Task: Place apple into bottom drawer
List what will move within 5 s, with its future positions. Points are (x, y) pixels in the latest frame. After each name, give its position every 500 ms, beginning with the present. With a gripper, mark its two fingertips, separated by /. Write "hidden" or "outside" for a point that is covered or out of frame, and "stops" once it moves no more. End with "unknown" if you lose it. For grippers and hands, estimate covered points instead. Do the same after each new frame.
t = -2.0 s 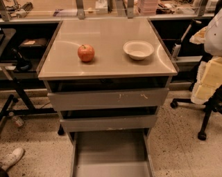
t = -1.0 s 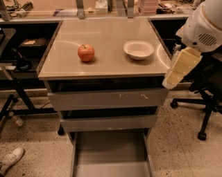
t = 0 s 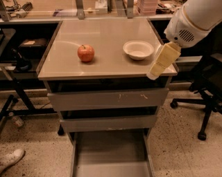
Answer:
robot gripper with yellow fingers: (151, 77)/(165, 32) (131, 74)/(148, 36) (120, 65)/(135, 32) (112, 61)/(127, 32) (103, 64)/(117, 36) (95, 64)/(107, 38) (88, 65)/(99, 41) (84, 64)/(94, 42) (80, 63)/(90, 41) (80, 61)/(88, 43) (81, 59)/(85, 48)

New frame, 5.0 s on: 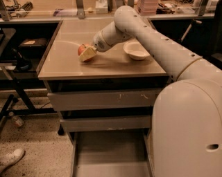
red apple: (86, 53) (86, 53) (88, 55) (97, 51) (99, 63) (100, 76) (101, 82) (104, 101) (106, 118) (105, 125) (104, 132)
robot gripper with yellow fingers: (81, 59)/(85, 48) (81, 60)/(86, 49) (83, 62)/(87, 50) (90, 59)/(95, 46) (91, 71)/(97, 57) (92, 85)/(97, 70) (92, 91)/(97, 76) (95, 110)/(100, 96) (97, 126)/(102, 112) (96, 133)/(101, 120) (95, 140)/(100, 127)

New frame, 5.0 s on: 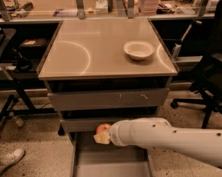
red apple: (104, 132) (107, 140) (107, 140) (108, 142) (110, 146) (112, 149) (113, 151) (112, 157) (112, 164) (113, 162) (113, 160)
robot gripper with yellow fingers: (95, 140)/(100, 127) (97, 146)/(102, 135) (97, 145)/(102, 136) (98, 146)/(103, 138) (101, 149)/(105, 142) (104, 152)/(108, 146) (105, 153)/(109, 149) (106, 158)/(108, 155) (106, 162)/(109, 161) (107, 160)/(109, 160) (107, 158)/(109, 159)

